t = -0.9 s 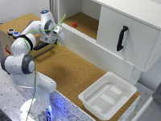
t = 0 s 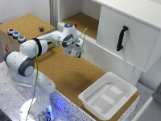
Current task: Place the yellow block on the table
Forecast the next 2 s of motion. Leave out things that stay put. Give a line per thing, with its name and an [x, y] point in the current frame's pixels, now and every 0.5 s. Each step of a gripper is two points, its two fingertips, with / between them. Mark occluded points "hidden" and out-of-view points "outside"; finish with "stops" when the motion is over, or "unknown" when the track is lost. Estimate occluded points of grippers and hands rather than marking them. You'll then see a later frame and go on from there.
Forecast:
gripper: [78, 53]/[75, 52] [85, 63]/[82, 62] [88, 70]/[85, 69] [91, 70]/[88, 69] [93, 70]/[90, 68]

